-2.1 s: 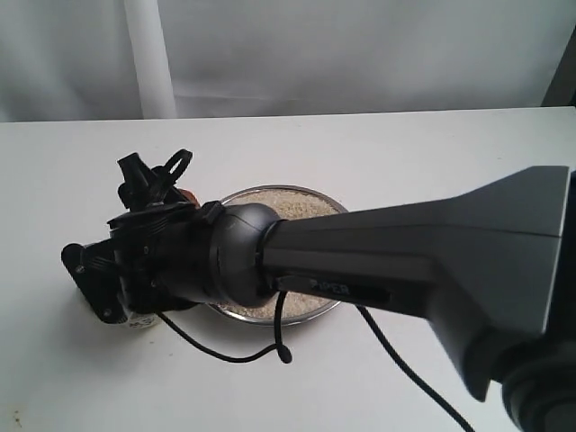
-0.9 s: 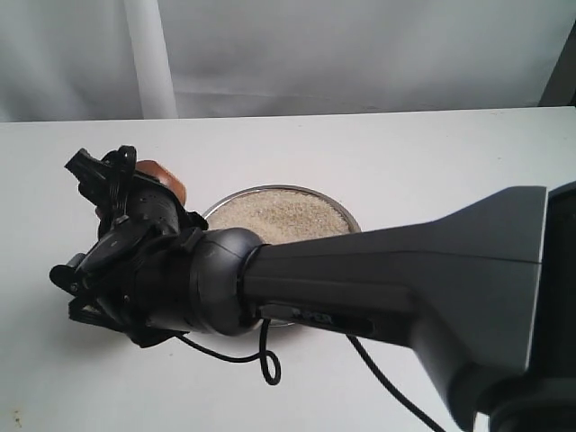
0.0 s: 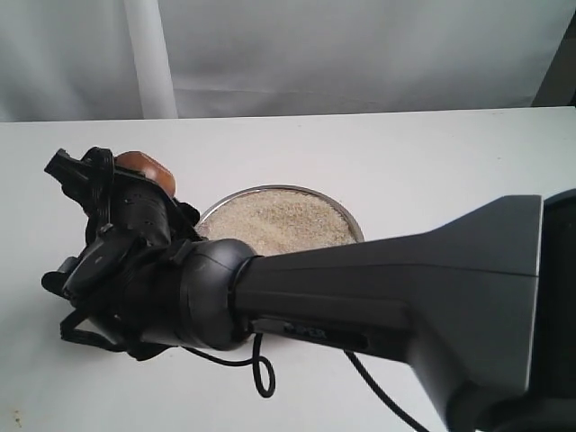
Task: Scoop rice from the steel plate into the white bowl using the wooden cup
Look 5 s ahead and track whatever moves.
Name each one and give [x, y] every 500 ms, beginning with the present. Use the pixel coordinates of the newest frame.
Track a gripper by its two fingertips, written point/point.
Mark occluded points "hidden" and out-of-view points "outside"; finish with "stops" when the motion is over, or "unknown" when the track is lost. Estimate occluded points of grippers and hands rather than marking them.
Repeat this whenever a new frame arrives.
wooden cup: [141, 186] [171, 125] hidden hidden [301, 193] hidden hidden hidden hidden [264, 209] hidden
robot's right gripper: [163, 194]/[104, 158] [182, 160]/[187, 88] [310, 158]/[303, 96] [322, 183]/[301, 135] [322, 206]/[299, 161] [293, 234]/[273, 187] [273, 253]/[267, 199] [266, 257]/[270, 203] [255, 262]/[270, 209] [248, 234]/[274, 185] [242, 211]/[261, 153]

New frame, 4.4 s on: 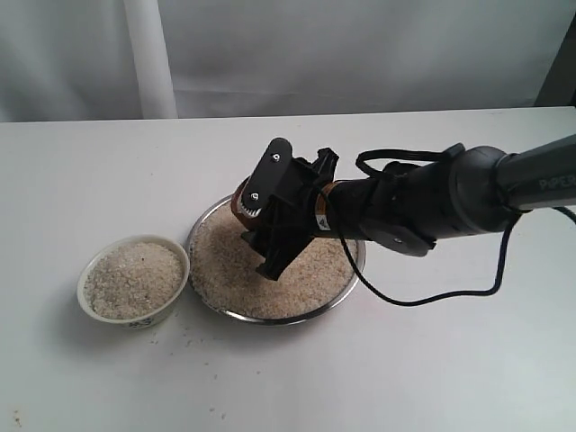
wooden cup: [264, 209] hidden hidden hidden [167, 204] [159, 208] [150, 212] [142, 214] [141, 207] [155, 216] [173, 120]
robot's right gripper: [248, 236]/[275, 187] [245, 213]/[268, 158] [165, 183]/[171, 116] [173, 220]/[145, 164] [182, 221]/[142, 173] [175, 226]/[132, 179] [176, 225]/[128, 181] [167, 221]/[111, 182] [164, 213]/[104, 176] [168, 234]/[147, 173] [164, 158]/[197, 99]

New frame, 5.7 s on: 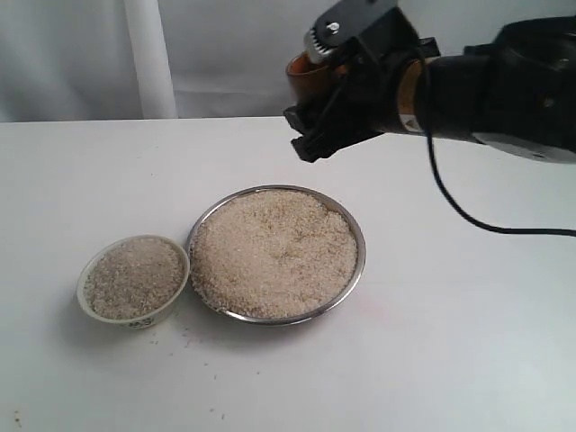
wooden cup: [321, 87] [420, 128] [445, 181] [439, 220] [440, 245] [442, 252] stops
robot's right gripper: [292, 114]/[342, 74] [397, 155]/[453, 136] [396, 192]/[450, 175] [398, 225]/[449, 211] [402, 250]/[452, 235] [404, 258]/[453, 242] [399, 263]/[459, 243] [387, 233]/[453, 209] [397, 176]/[463, 148] [529, 156]/[530, 156] outside

